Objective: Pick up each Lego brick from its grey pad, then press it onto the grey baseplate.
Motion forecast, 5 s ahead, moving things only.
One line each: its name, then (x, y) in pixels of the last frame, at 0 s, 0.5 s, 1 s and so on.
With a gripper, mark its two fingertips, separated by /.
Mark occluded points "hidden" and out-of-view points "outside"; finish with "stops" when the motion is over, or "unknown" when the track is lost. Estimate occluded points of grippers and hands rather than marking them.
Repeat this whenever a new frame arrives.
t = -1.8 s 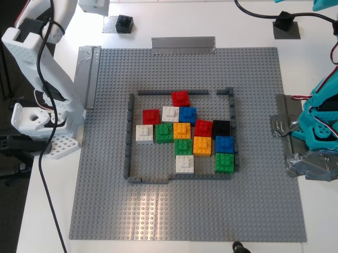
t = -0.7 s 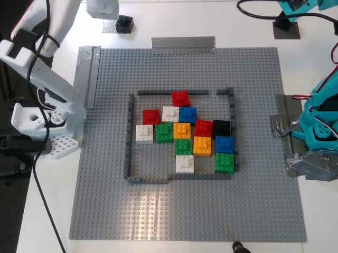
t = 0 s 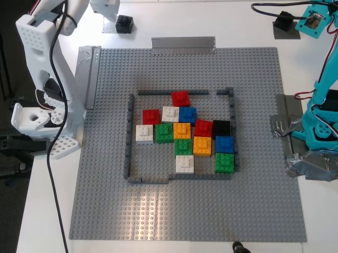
black Lego brick: (125, 24) (125, 24) (125, 24) (125, 24) (125, 24) (124, 24) (123, 25) (120, 28) (122, 24) (131, 33) (137, 63)
robot's left gripper: (317, 30)/(313, 28) (307, 20)/(298, 16) (299, 16)/(283, 8) (295, 17)/(279, 5) (293, 15)/(280, 4) (292, 16)/(280, 5) (290, 15)/(278, 5) (289, 19)/(277, 9) (287, 20)/(275, 10) (286, 23)/(277, 16) (286, 22)/(282, 19)
robot's right gripper: (116, 20)/(116, 19) (116, 21)/(119, 10) (122, 21)/(126, 9) (125, 23)/(129, 12) (125, 24)/(129, 12) (125, 25)/(128, 14) (120, 28)/(122, 22) (120, 28)/(121, 24) (120, 21)/(122, 17) (128, 28)/(131, 24) (130, 64)/(135, 62)

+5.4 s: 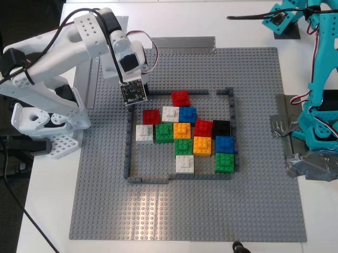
black Lego brick: (140, 89) (145, 99) (144, 106) stops
black Lego brick: (285, 23) hidden hidden (233, 96) (240, 144) (228, 153) (215, 160) (209, 164) (208, 166) (203, 164) (203, 165)
white Lego brick: (144, 134) (144, 134) (144, 139) stops
robot's left gripper: (288, 20)/(285, 17) (288, 4)/(284, 1) (255, 38)/(251, 35) (241, 93)/(236, 92) (246, 143)/(240, 142) (232, 154)/(227, 153) (219, 161)/(214, 160) (212, 164)/(206, 163) (210, 167)/(205, 166) (206, 166)/(200, 165) (205, 166)/(200, 165)
robot's right gripper: (136, 86)/(141, 84) (140, 95)/(145, 94) (138, 106)/(143, 106) (139, 108)/(145, 107) (140, 107)/(150, 105) (137, 88)/(147, 85) (120, 66)/(120, 66) (97, 60)/(98, 60) (91, 57)/(92, 56) (95, 47)/(95, 47) (96, 42)/(96, 42)

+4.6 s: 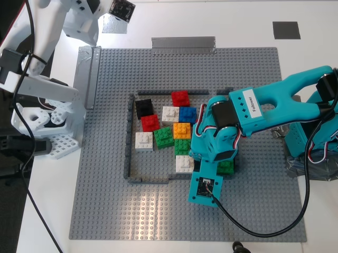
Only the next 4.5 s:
robot's left gripper: (205, 165)/(200, 165) (206, 166)/(201, 165) (205, 160)/(200, 159) (206, 163)/(201, 162) (207, 165)/(200, 163) (207, 160)/(199, 158) (198, 103)/(197, 103) (255, 18)/(255, 18) outside (304, 16)/(304, 16)
robot's right gripper: (95, 45)/(95, 45) (96, 42)/(96, 42) (99, 42)/(99, 42) (99, 42)/(99, 42) (100, 42)/(100, 42) (100, 42)/(100, 41) (101, 41)/(101, 41) (109, 34)/(109, 33) (114, 25)/(114, 25) (113, 16)/(114, 16)

